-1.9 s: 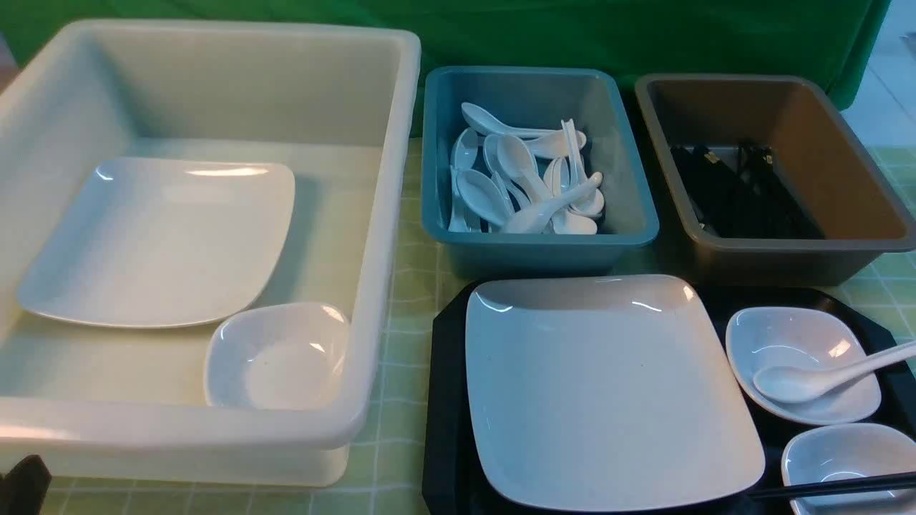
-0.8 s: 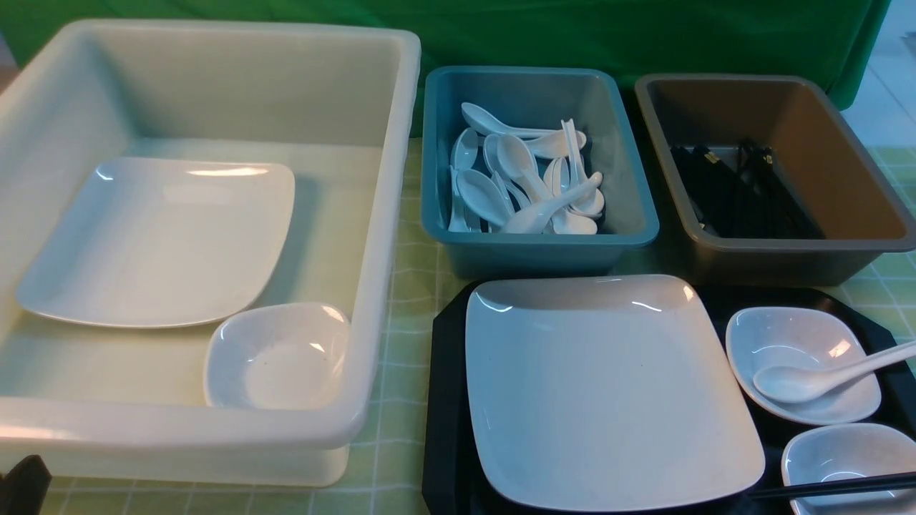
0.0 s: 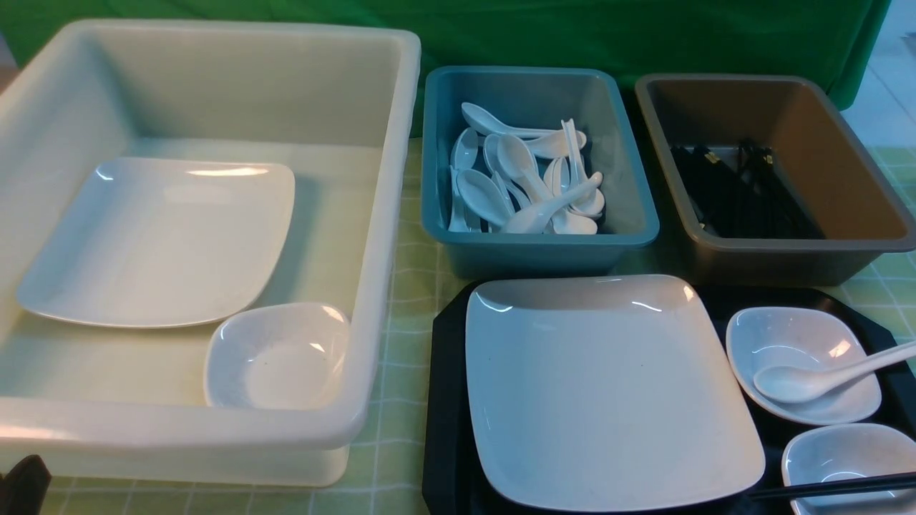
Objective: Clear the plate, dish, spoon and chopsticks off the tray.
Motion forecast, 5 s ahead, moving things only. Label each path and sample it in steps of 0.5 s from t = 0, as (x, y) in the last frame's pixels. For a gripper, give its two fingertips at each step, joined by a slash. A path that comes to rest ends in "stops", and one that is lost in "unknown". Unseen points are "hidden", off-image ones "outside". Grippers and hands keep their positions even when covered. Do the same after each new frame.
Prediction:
black chopsticks: (842, 486) (842, 486) (842, 486) (842, 486) (842, 486) (842, 486) (840, 484) (846, 455) (865, 391) (873, 265) (862, 140)
robot's right gripper: outside outside outside (882, 386)/(901, 387) (872, 450)/(896, 429) outside/(902, 469) (889, 514)/(876, 464) (875, 513)/(862, 468) (889, 503)/(885, 491) (889, 335)/(895, 324) (821, 80)/(833, 77)

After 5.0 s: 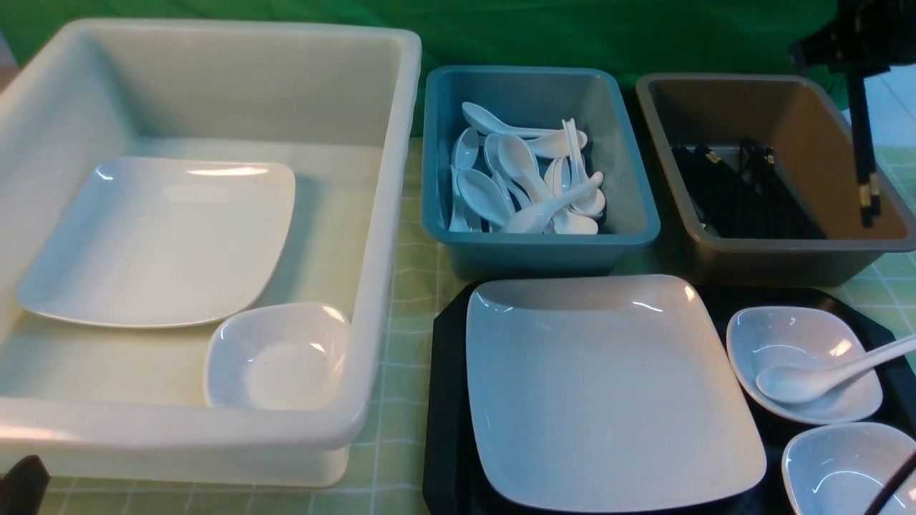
black chopsticks: (862, 140) (819, 162) (776, 184) (767, 189) (767, 189) (767, 189) (767, 189) (767, 189) (767, 189) hidden (767, 189)
white soup spoon: (824, 376) (824, 376) (824, 376) (824, 376) (824, 376) (824, 376) (835, 378) (887, 388) (827, 257) (648, 159) (565, 195)
robot's right gripper: (821, 80)/(833, 77) (754, 117)/(765, 118) (800, 86)/(827, 84) outside outside (886, 336)/outside (876, 343)/outside (898, 347)/(911, 355) (880, 180)/(891, 188) (624, 1)/(635, 7) (538, 54)/(576, 68)

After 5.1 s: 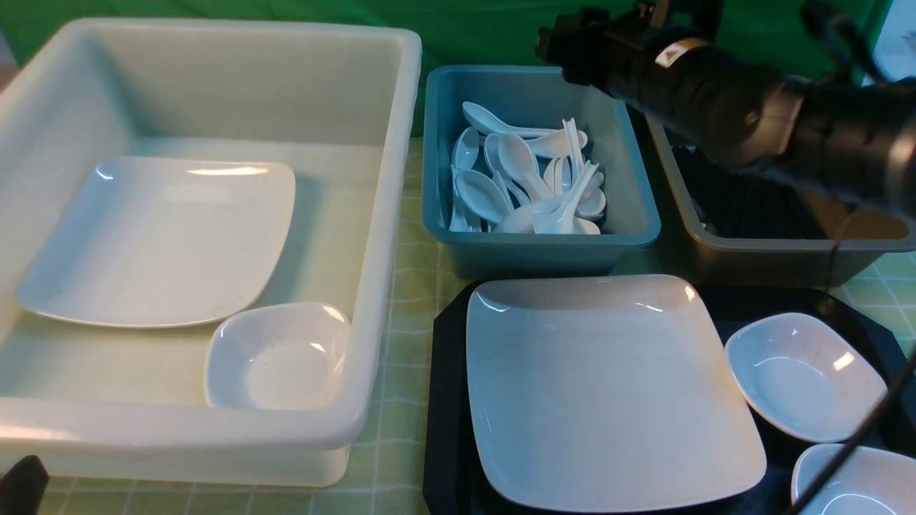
small white dish: (804, 376) (804, 376) (804, 376) (804, 376) (804, 376) (804, 376) (804, 376) (804, 376) (804, 376) (807, 378) (824, 372)
robot's left gripper: outside/(9, 456) outside/(9, 456) outside/(9, 456) outside/(9, 456) outside/(11, 456) (5, 433)/(2, 412) (1, 432)/outside (22, 444)/(24, 424) (19, 446)/(24, 427) (19, 447)/(25, 427) (25, 451)/(32, 432)
robot's right gripper: (540, 52)/(569, 59) (690, 119)/(692, 118) outside outside outside outside outside (851, 493)/(867, 484) (786, 465)/(812, 440) (775, 456)/(792, 433) (807, 433)/(812, 427)

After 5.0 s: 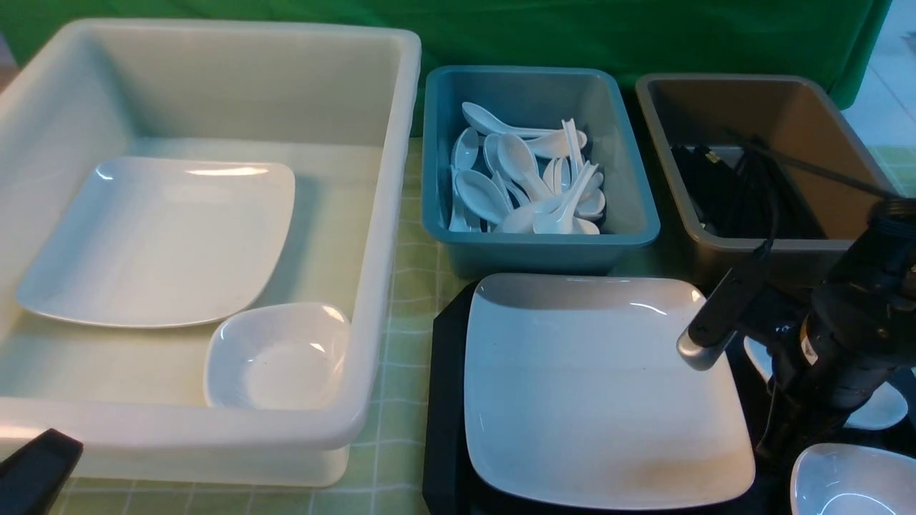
small white dish: (824, 372) (681, 175) (340, 197) (272, 305) (272, 308) (275, 356) stops
robot's left gripper: (25, 451)/(32, 432) (27, 453)/(34, 433) (17, 434)/(19, 425) outside outside outside outside/(0, 350) outside/(1, 351) outside/(4, 356) stops
robot's right gripper: (807, 433)/(812, 427) (757, 244)/(761, 241) (311, 219)/(312, 213) (280, 347)/(279, 343) (280, 351)/(279, 344) (275, 384)/(271, 343) (351, 165)/(352, 159) (790, 261)/(791, 261) outside outside outside

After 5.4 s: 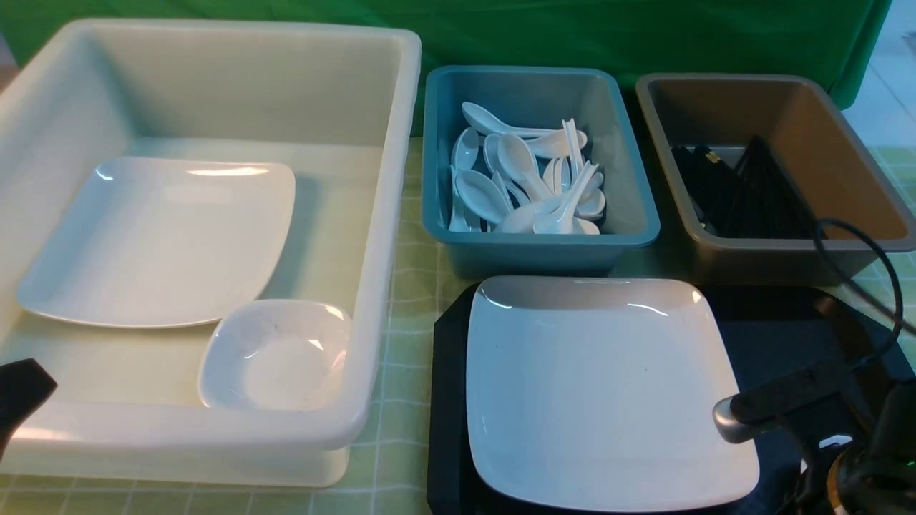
small white dish: (866, 489) (761, 340) (459, 179) (269, 295) (271, 338) (272, 355) stops
robot's left gripper: outside/(6, 356) outside/(3, 349) (10, 360)/(26, 347) (32, 370)/(48, 355) (32, 371)/(49, 354) (29, 362)/(46, 344) (50, 303)/(61, 297) (316, 444)/(316, 444) outside (514, 511)/(551, 486) (544, 491)/(566, 467)
robot's right gripper: outside (789, 367)/(793, 365) (383, 227)/(384, 223) (261, 357)/(261, 353) (269, 388)/(268, 366) (297, 338)/(297, 297) (788, 110)/(789, 110) outside outside outside outside

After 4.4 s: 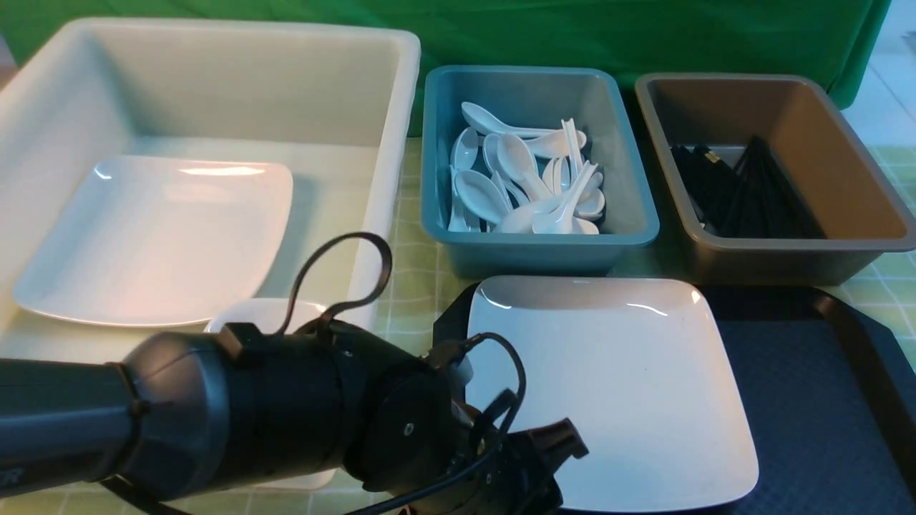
white square plate: (605, 395) (612, 394) (621, 393) (650, 397) (685, 411) (706, 419) (706, 419) (706, 419) (728, 426) (679, 289) (630, 152)
robot's left gripper: outside/(555, 501) (534, 501)/(556, 480) (541, 502)/(569, 455) (583, 475)/(593, 458) (635, 491)/(642, 482) (559, 463)/(619, 425) (535, 463)/(596, 445) (573, 442)/(623, 429) (603, 479)/(637, 474) (648, 442)/(652, 441) (469, 151)/(472, 147)

